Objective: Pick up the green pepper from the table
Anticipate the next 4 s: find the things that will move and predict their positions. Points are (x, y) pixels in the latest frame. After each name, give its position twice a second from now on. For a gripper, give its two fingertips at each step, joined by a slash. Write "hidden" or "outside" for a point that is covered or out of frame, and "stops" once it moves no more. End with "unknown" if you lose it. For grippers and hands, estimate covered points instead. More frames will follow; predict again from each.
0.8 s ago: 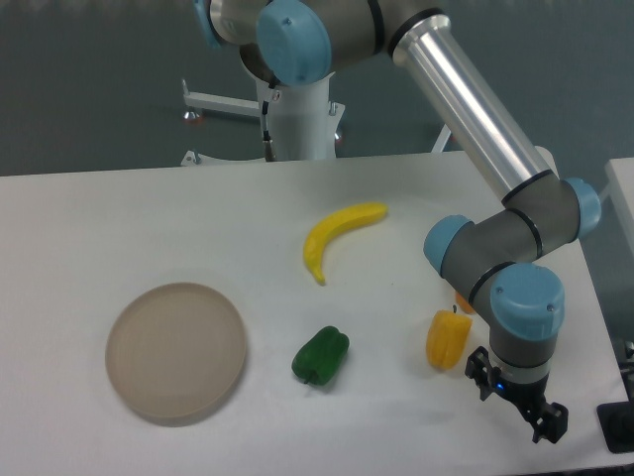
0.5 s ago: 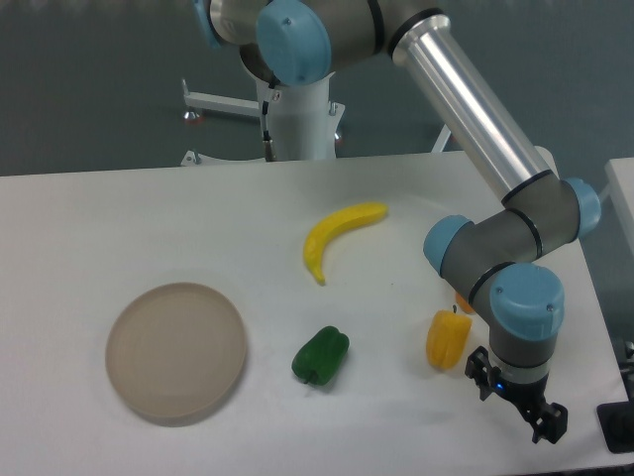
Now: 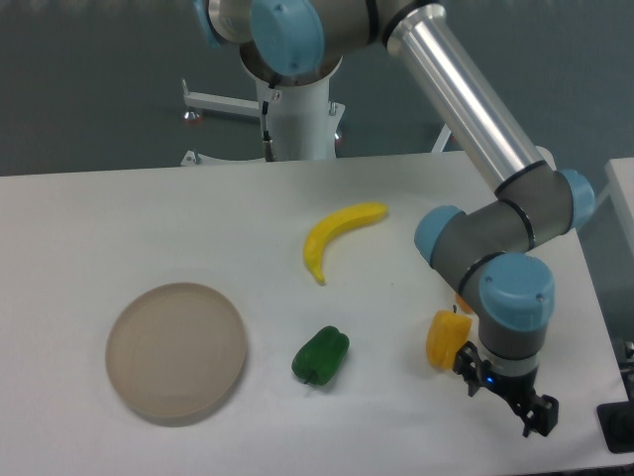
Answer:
green pepper: (321, 356) (321, 356) (321, 356) (321, 356) (321, 356) (322, 358) (326, 360) (373, 343) (430, 318)
gripper: (528, 433)/(478, 396) (490, 382)/(434, 356) (410, 344)/(356, 321) (369, 354)/(319, 329) (356, 356)/(308, 330) (346, 368)/(300, 342) (335, 366)/(316, 355) (377, 355)/(360, 346) (456, 321)/(439, 310)

